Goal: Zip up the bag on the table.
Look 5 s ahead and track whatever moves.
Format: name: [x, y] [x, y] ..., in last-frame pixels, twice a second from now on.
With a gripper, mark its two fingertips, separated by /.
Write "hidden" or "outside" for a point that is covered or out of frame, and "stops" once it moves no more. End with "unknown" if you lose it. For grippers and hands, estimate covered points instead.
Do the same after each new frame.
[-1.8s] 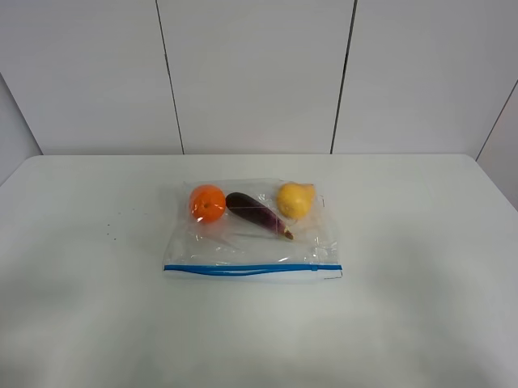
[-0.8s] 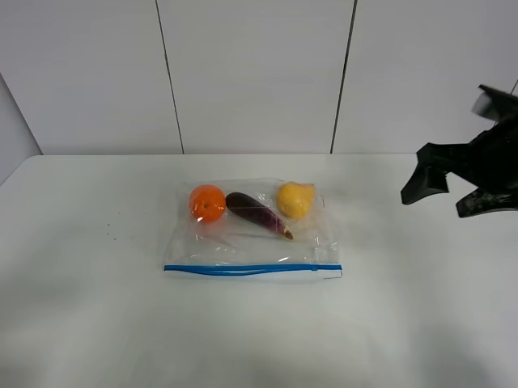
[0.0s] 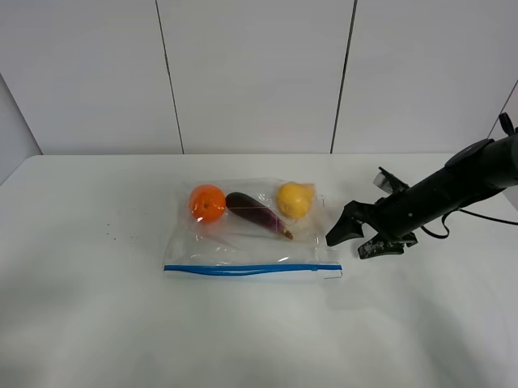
clear zip bag with blue zipper: [253, 228] [253, 228] [253, 228] [247, 221] [242, 213] [242, 203] stops
orange: [207, 203] [207, 203] [207, 203] [207, 197] [209, 192] [214, 189] stops
left gripper: outside outside outside outside outside outside outside outside outside [99, 184]/[55, 196] [159, 190]/[130, 209]
right gripper: [328, 245]/[360, 258] [313, 250]/[338, 263] [312, 253]/[329, 261] [308, 245]/[317, 251] [306, 233]/[308, 239] [307, 214]/[308, 220] [307, 213]/[308, 218] [307, 213]/[308, 218] [307, 213]/[308, 218] [306, 212]/[308, 217] [306, 208]/[307, 214]

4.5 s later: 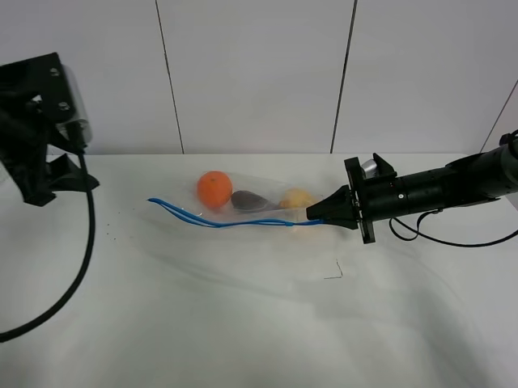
left gripper: [99, 184]/[55, 196] [161, 190]/[133, 209] [223, 196]/[211, 222] [286, 202]/[289, 236] [287, 205]/[290, 223] [287, 207]/[289, 215] [287, 207]/[288, 211] [285, 206]/[286, 209] [257, 198]/[257, 201] [203, 190]/[203, 193] [163, 184]/[163, 188]
right gripper: [306, 212]/[308, 217] [306, 208]/[307, 213] [305, 204]/[306, 209] [305, 200]/[306, 205] [304, 200]/[306, 205] [304, 199]/[306, 205] [304, 198]/[306, 204] stops

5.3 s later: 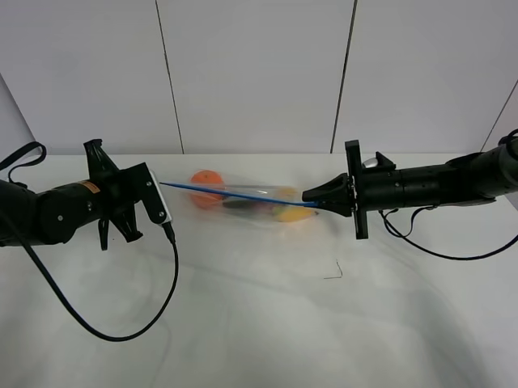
left gripper: [146, 182]/[146, 185] [144, 180]/[145, 184] [124, 178]/[129, 192] [110, 188]/[107, 201] [109, 214]/[82, 220] [93, 229]/[54, 233] [70, 239]/[26, 243] [56, 248]/[9, 251] [26, 303]/[2, 306] outside outside

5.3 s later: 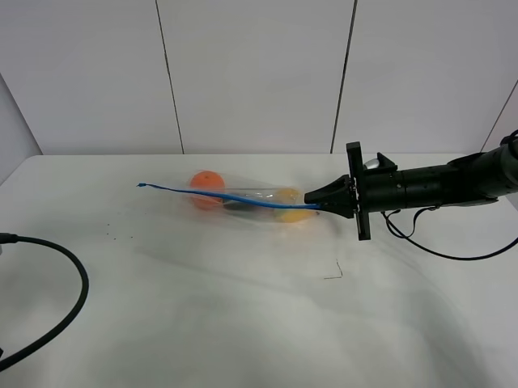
clear zip bag with blue zipper: [238, 198] [238, 198] [238, 198] [238, 213] [237, 229] [237, 241] stops
orange: [207, 190] [207, 190] [207, 190] [205, 195] [202, 200] [200, 204] stops
purple eggplant: [251, 208] [251, 208] [251, 208] [250, 214] [250, 220] [249, 225] stops
yellow pear: [293, 205] [293, 205] [293, 205] [292, 210] [292, 215] stops
right gripper: [304, 198]/[305, 204] [304, 198]/[305, 204] [304, 198]/[305, 204] [347, 201]/[368, 206] [390, 204]/[431, 208] [424, 210]/[480, 214] [421, 230]/[478, 231] [418, 249]/[476, 249] outside outside outside

